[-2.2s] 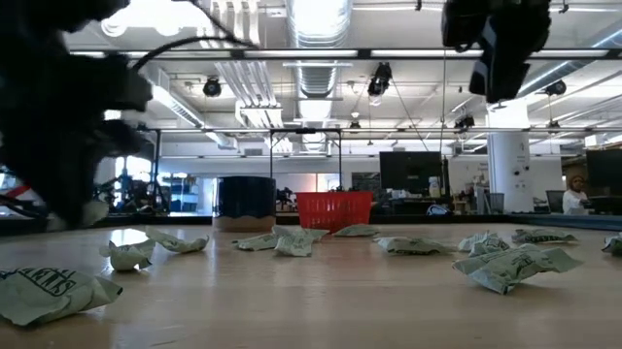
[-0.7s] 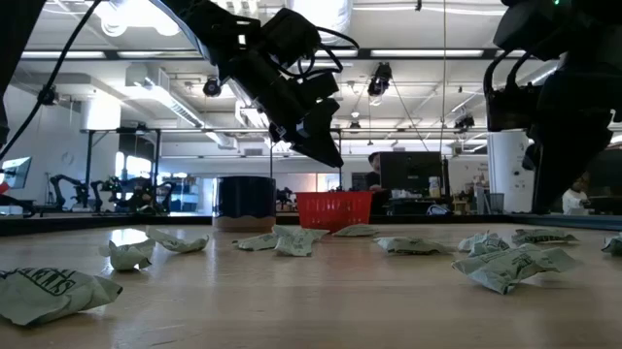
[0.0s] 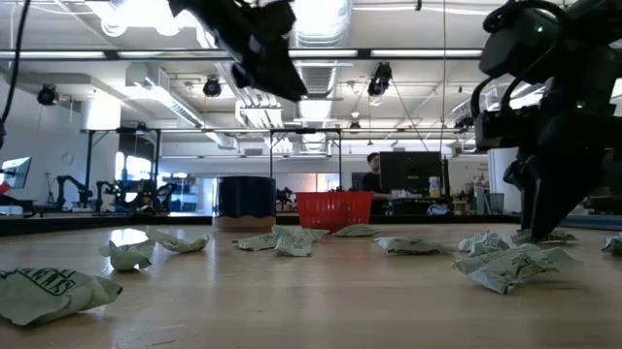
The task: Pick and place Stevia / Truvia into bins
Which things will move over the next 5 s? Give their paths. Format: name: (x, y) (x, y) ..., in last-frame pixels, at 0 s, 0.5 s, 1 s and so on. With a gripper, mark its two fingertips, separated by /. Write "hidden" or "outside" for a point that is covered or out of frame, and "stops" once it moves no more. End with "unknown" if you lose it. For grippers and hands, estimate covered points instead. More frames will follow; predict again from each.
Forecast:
pale green sweetener packet: (543, 237) (534, 235) (459, 206) (385, 177) (334, 173) hidden hidden hidden hidden hidden hidden
robot's left gripper: (298, 98)/(303, 93) (212, 63)/(213, 51) (117, 69)/(107, 49) outside outside outside outside outside outside outside outside
robot's right gripper: (543, 245)/(534, 246) (524, 238)/(523, 238) (412, 158)/(412, 158) (361, 149)/(361, 150) (321, 169)/(321, 169) (320, 139)/(324, 145) (344, 110)/(347, 120) (359, 117)/(361, 127) (365, 122)/(366, 133) stops

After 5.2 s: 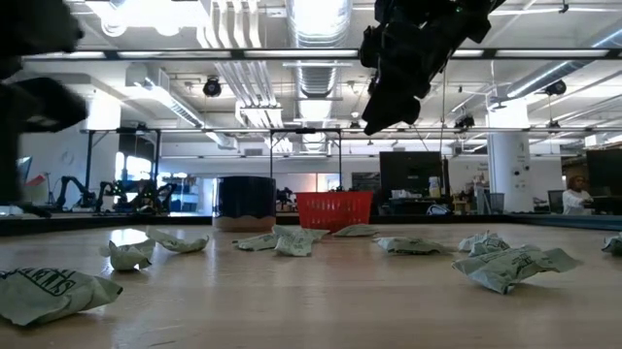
pale green sweetener packet: (6, 210) (207, 117) (294, 124) (340, 150) hidden hidden hidden hidden hidden hidden hidden
pale green sweetener packet: hidden hidden hidden hidden hidden hidden (613, 214) (573, 178) (460, 147) (367, 128) (354, 155)
pale green sweetener packet: (615, 245) (615, 245) (615, 245) (615, 245) (615, 245) (612, 245) (600, 244) stops
robot's left gripper: (3, 197)/(3, 197) (228, 104)/(228, 104) (321, 110)/(321, 110) (343, 157)/(343, 157) (337, 150)/(342, 148) (322, 95)/(328, 89) (302, 98)/(307, 91) (277, 126)/(279, 116) (225, 135)/(216, 120) (168, 155)/(156, 135) (187, 172)/(180, 157)
robot's right gripper: (366, 119)/(367, 132) (438, 117)/(434, 132) (503, 131)/(492, 148) (592, 131)/(562, 157) outside/(620, 181) outside outside (578, 156)/(578, 156) (418, 105)/(418, 105) (373, 126)/(373, 127) (348, 150)/(349, 151)

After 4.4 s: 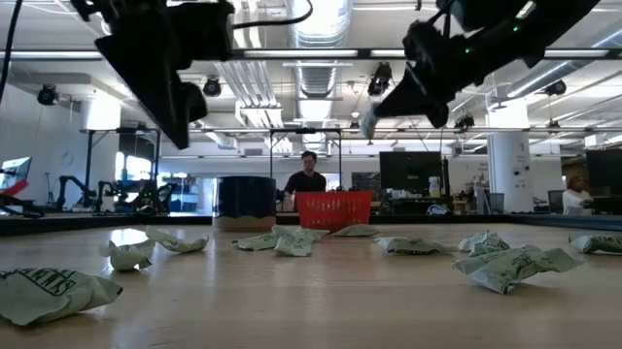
pale green sweetener packet: (369, 122) (357, 149) (349, 166) hidden hidden hidden hidden hidden hidden hidden hidden
pale green sweetener packet: (600, 244) (600, 244) (600, 244) (600, 244) (600, 244) (600, 244) (600, 244) (600, 244) (600, 244) (600, 244) (537, 218)
pale green sweetener packet: (178, 241) (178, 241) (178, 242) (179, 243) (184, 240) (270, 159) hidden hidden hidden hidden hidden
robot's left gripper: (183, 145)/(171, 126) (187, 163)/(179, 145) (188, 193)/(183, 180) (185, 249)/(174, 248) (185, 250)/(184, 250) (275, 164)/(275, 164) (320, 122)/(320, 122) (327, 155)/(330, 154) (321, 120)/(327, 117) (279, 101)/(284, 92) (193, 65)/(189, 45)
robot's right gripper: (376, 115)/(376, 116) (353, 144)/(353, 144) (343, 142)/(345, 147) (380, 95)/(380, 100) (456, 80)/(453, 88) (587, 72)/(576, 88) (600, 92)/(589, 109) (603, 135)/(593, 150) outside outside/(598, 257) (557, 238)/(557, 238)

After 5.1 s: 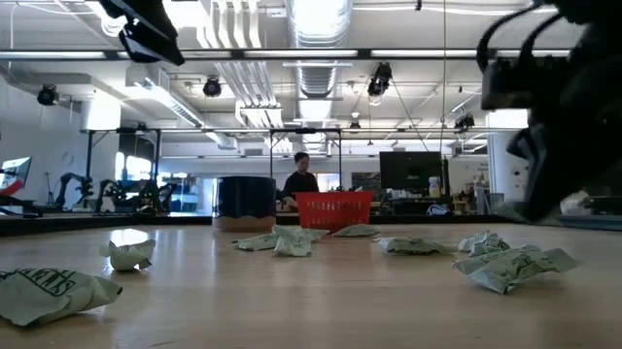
pale green sweetener packet: (525, 212) (442, 176) (359, 141) hidden hidden hidden hidden hidden hidden hidden hidden
pale green sweetener packet: (258, 242) (258, 242) (258, 242) (258, 242) (258, 242) (259, 241) (257, 238) (269, 192) (301, 122) (313, 114) hidden
robot's left gripper: (183, 61)/(178, 39) (209, 112)/(206, 86) (257, 175)/(257, 155) (264, 181)/(265, 161) (257, 189)/(255, 174) (262, 206)/(254, 204) (279, 246)/(272, 248) (262, 217)/(261, 217) (316, 116)/(316, 116) (320, 130)/(320, 130) (331, 161)/(335, 161)
robot's right gripper: (528, 218)/(528, 218) (384, 139)/(384, 139) (352, 142)/(352, 142) (341, 172)/(342, 172) (341, 143)/(345, 147) (389, 110)/(388, 115) (450, 80)/(448, 88) (570, 57)/(559, 72) (551, 112)/(539, 123) (505, 178)/(489, 183) (483, 195)/(466, 201)

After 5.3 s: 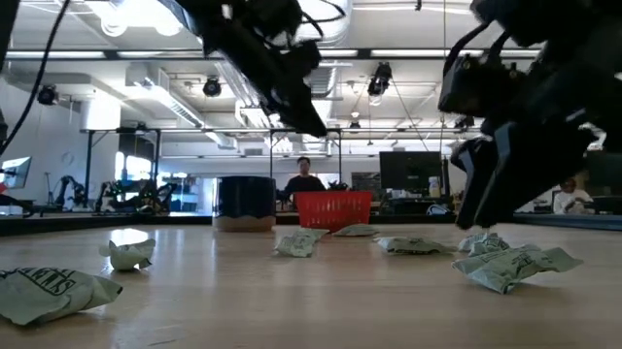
pale green sweetener packet: (479, 242) (484, 243) (499, 242) (499, 242) (497, 243) (475, 227) (429, 186) (368, 151) (340, 171) hidden hidden
robot's left gripper: (320, 134)/(323, 133) (269, 51)/(270, 42) (228, 5)/outside (230, 32)/(227, 19) (231, 37)/(229, 24) (230, 40)/(228, 27) (229, 45)/(226, 33) (230, 54)/(228, 42) (237, 58)/(236, 46) (253, 113)/(252, 106) (295, 180)/(291, 181)
robot's right gripper: (479, 225)/(462, 226) (486, 255)/(477, 253) (481, 238)/(481, 238) (486, 226)/(485, 226) (504, 240)/(482, 239) (498, 257)/(489, 254) (447, 199)/(447, 199) (363, 147)/(363, 147) (341, 170)/(342, 170) (336, 166)/(340, 169) (401, 135)/(397, 144)

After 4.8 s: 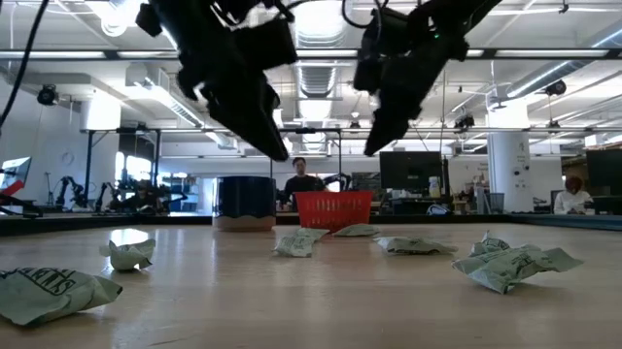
pale green sweetener packet: (309, 235) (309, 235) (309, 235) (307, 235) (307, 235) (301, 236) (307, 221) (333, 181) hidden hidden hidden
robot's left gripper: (284, 158)/(280, 158) (302, 186)/(295, 191) (303, 222)/(286, 233) (314, 226)/(296, 239) (313, 232)/(297, 241) (299, 238)/(287, 244) (295, 230)/(294, 231) (341, 168)/(341, 168) (326, 170)/(326, 171) (314, 156)/(317, 162) (269, 78)/(273, 73)
robot's right gripper: (369, 147)/(367, 154) (447, 110)/(440, 123) (483, 88)/(479, 104) (483, 89)/(479, 105) (483, 94)/(480, 110) (483, 94)/(480, 110) (483, 93)/(480, 109) (484, 94)/(480, 110) (483, 94)/(480, 110) (440, 94)/(433, 108) (383, 168)/(381, 173)

